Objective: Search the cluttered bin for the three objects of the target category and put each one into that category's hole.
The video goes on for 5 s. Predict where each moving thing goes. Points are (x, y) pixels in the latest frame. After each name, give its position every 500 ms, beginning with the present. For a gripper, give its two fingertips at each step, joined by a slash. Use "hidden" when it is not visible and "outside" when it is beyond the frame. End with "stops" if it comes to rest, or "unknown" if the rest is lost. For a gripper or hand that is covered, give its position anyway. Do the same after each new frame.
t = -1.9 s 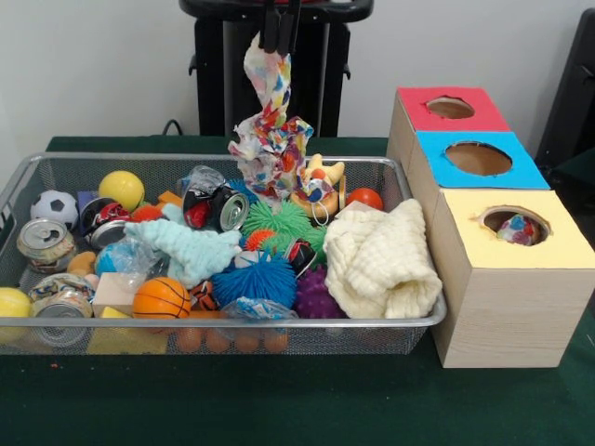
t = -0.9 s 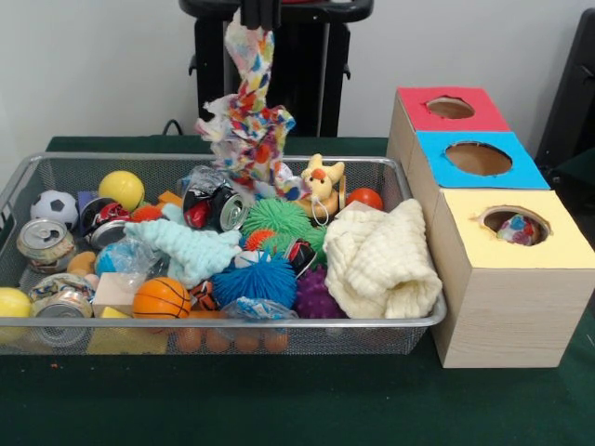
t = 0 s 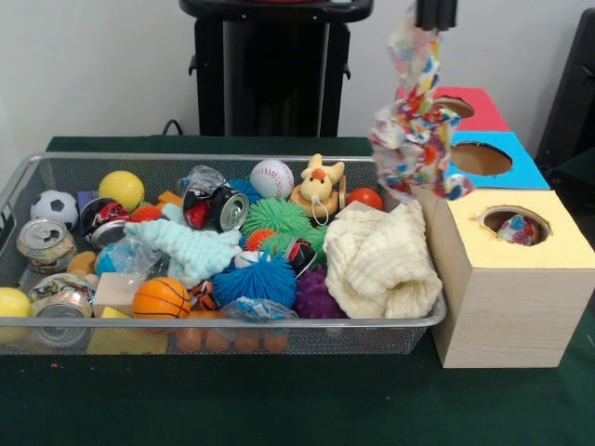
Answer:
crumpled multicoloured paper: (416, 125) (479, 134) (519, 162) (512, 189) (503, 207) (498, 212) (497, 214) (498, 219) (499, 226) stops
gripper: (428, 30)/(428, 30) (523, 39)/(523, 39) (552, 76)/(552, 76) (550, 121)/(550, 121) (514, 157)/(514, 157) (487, 168)/(487, 168) (479, 177)/(479, 177) (486, 189)/(486, 189) (486, 207)/(486, 207) (475, 221)/(475, 221) (479, 222)/(479, 222)

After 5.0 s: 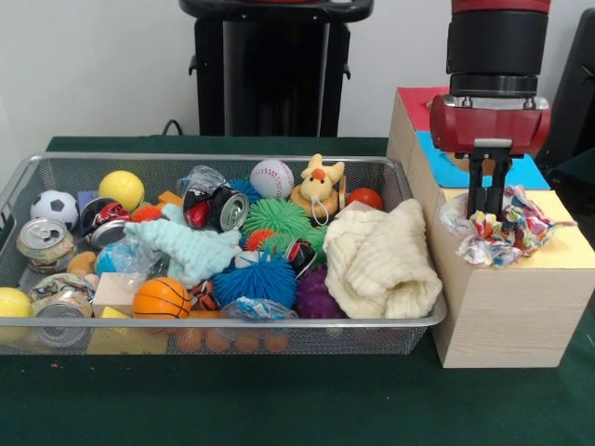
crumpled multicoloured paper: (503, 226) (512, 224) (522, 218) (524, 217) (524, 211) (524, 207) (519, 203) (513, 199) (509, 196) stops
gripper: (479, 222)/(479, 222) (496, 215)/(496, 215) (511, 205)/(511, 205) (516, 205)/(516, 205) (535, 186)/(535, 186) (539, 170)/(539, 170) (519, 161)/(519, 161) (504, 152)/(504, 152) (517, 151)/(477, 148) (518, 151)/(477, 147) (532, 141)/(490, 137)

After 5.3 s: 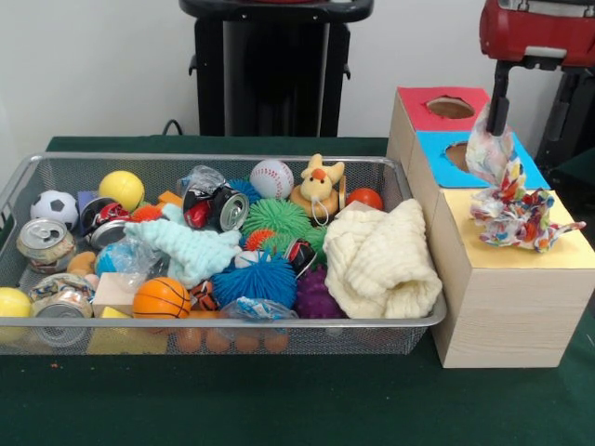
crumpled multicoloured paper: (511, 191) (513, 198) (507, 230) stops
gripper: (540, 138)/(498, 135) (554, 145)/(510, 142) (587, 153)/(538, 151) (593, 159)/(543, 157) outside/(547, 165) (572, 171)/(521, 167) (551, 171)/(501, 166) (542, 171)/(492, 165) (522, 168)/(511, 167) (516, 169)/(516, 169) (499, 194)/(499, 194)

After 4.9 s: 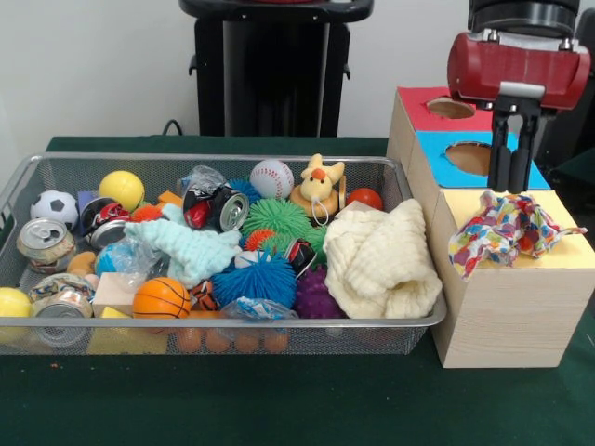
crumpled multicoloured paper: (508, 230) (508, 233) (508, 234) (507, 234) (505, 234) (512, 238) (522, 234) (528, 226) (528, 223) (526, 219) (517, 215)
gripper: (509, 178)/(509, 178) (492, 210)/(492, 210) (495, 219)/(495, 219) (496, 218)/(496, 218) (484, 219)/(484, 219) (481, 231)/(481, 231) (512, 234)/(512, 234) (510, 225)/(510, 225) (510, 223)/(510, 223) (511, 220)/(511, 220) (486, 212)/(486, 212)

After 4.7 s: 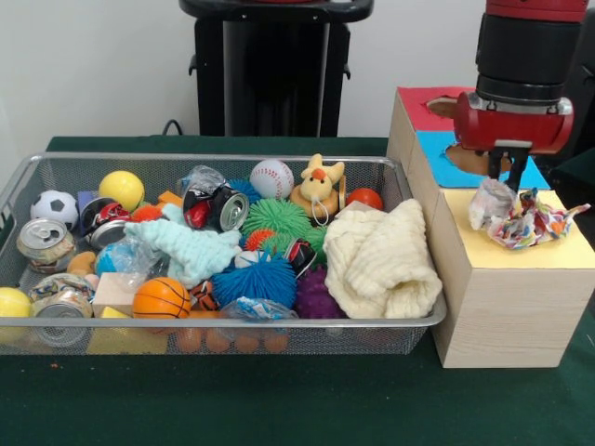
crumpled multicoloured paper: (522, 216) (515, 215) (510, 214) (510, 214) (510, 214) (510, 214) (510, 214) (510, 215) (510, 215) (510, 214) (507, 209)
gripper: (493, 214)/(493, 214) (472, 204)/(472, 204) (472, 188)/(472, 188) (491, 155)/(491, 155) (524, 143)/(524, 143) (559, 148)/(559, 148) (557, 175)/(557, 175) (534, 203)/(534, 203) (519, 223)/(519, 223) (501, 222)/(501, 222) (479, 206)/(479, 206)

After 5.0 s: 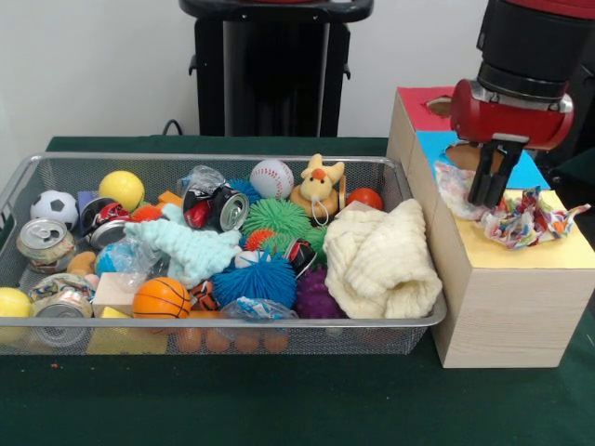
crumpled multicoloured paper: (507, 209) (516, 213) (523, 216) (524, 220) (521, 223) stops
gripper: (480, 206)/(480, 206) (495, 217)/(495, 217) (517, 229)/(517, 229) (516, 238)/(516, 238) (510, 254)/(510, 254) (504, 271)/(504, 271) (502, 271)/(502, 271) (515, 239)/(515, 239) (533, 225)/(533, 225) (547, 206)/(547, 206) (559, 174)/(559, 174)

